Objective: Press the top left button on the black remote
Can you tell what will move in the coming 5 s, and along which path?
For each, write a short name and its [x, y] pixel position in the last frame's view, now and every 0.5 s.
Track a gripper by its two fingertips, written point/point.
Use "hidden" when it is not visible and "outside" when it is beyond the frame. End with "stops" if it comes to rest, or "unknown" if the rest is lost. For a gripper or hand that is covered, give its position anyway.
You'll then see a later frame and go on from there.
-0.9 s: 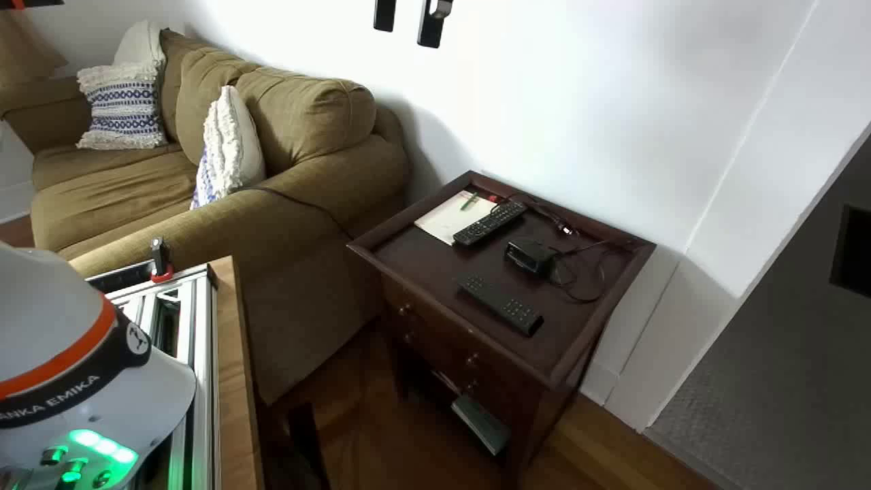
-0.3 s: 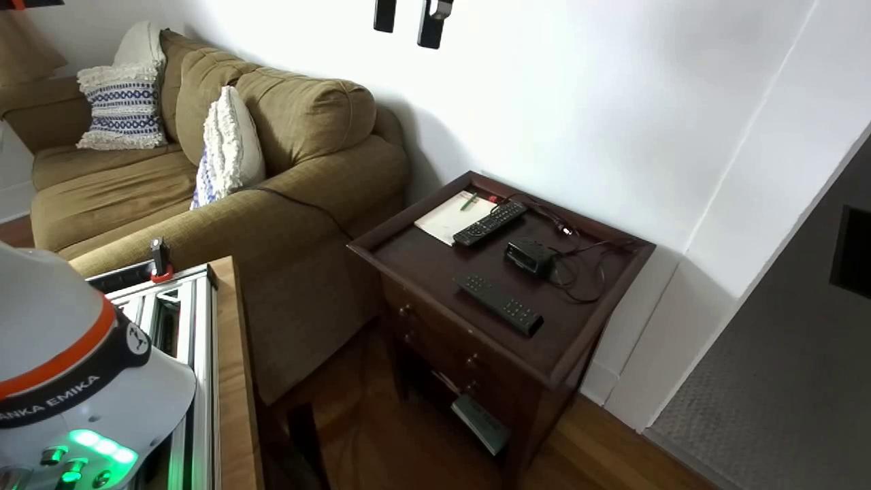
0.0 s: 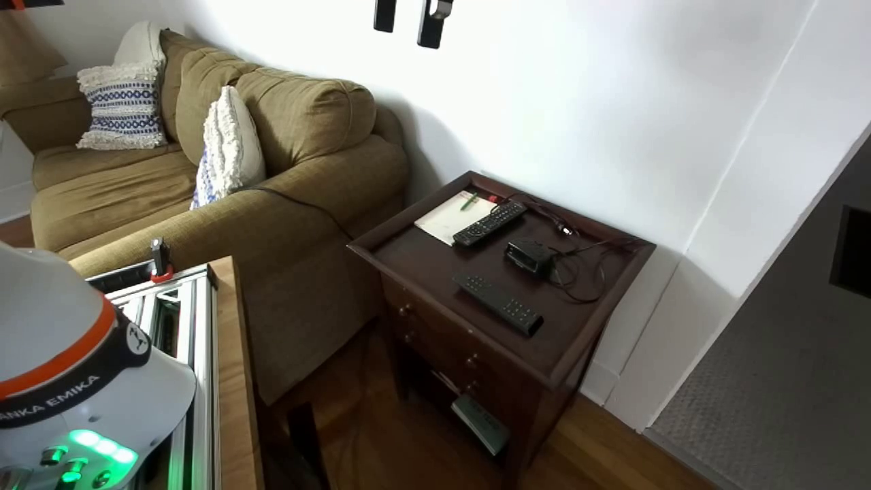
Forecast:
gripper: [430, 47]/[387, 34] [444, 93]/[409, 75] [481, 218]/[462, 182] [489, 287]/[483, 245] [486, 307]/[483, 264] [481, 312]/[481, 270] [487, 319]/[490, 296] [507, 306]/[507, 305] [524, 317]/[524, 316] stops

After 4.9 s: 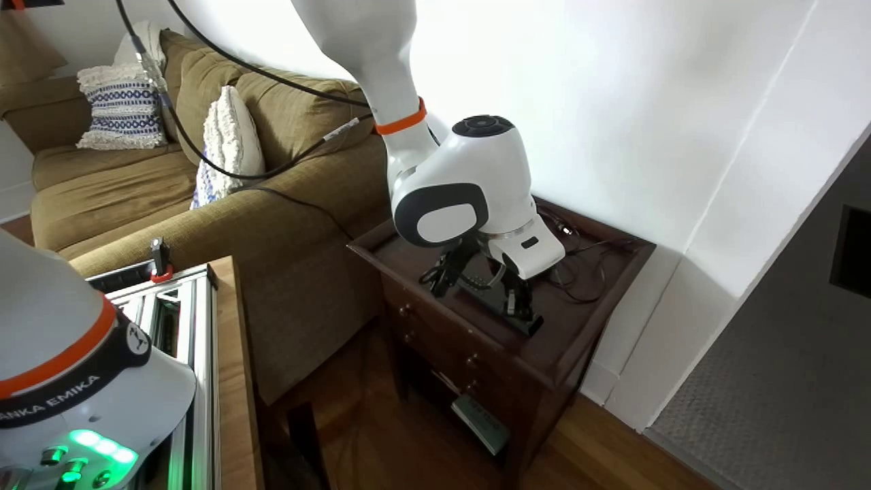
gripper: [526, 317]/[526, 316] [525, 319]/[525, 318] [526, 318]/[526, 318] [526, 317]/[527, 317] [524, 318]/[524, 318] [523, 318]/[523, 317] [522, 319]/[522, 318] [522, 319]/[522, 319] [522, 319]/[522, 319] [534, 312]/[534, 312] [530, 287]/[530, 278]

